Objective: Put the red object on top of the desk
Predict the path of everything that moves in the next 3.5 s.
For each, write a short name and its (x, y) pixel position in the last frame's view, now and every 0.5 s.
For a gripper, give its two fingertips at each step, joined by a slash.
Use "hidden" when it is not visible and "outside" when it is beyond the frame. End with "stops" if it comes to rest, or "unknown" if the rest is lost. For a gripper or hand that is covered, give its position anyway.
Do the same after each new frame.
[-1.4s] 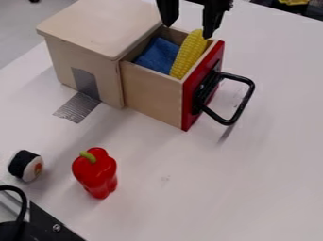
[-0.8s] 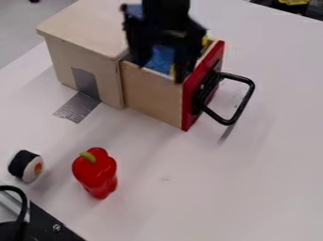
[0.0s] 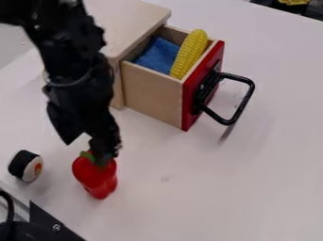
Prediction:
red bell pepper: (96, 173) (96, 173) (94, 174) (116, 84) (125, 10) (118, 2) (112, 3) (106, 6)
black robot gripper: (68, 144)/(101, 164) (74, 152)/(93, 165) (81, 157)/(89, 166) (107, 68)/(113, 74) (118, 0)/(125, 0) (112, 0)/(118, 0) (106, 0)/(114, 0) (94, 0)/(122, 0)

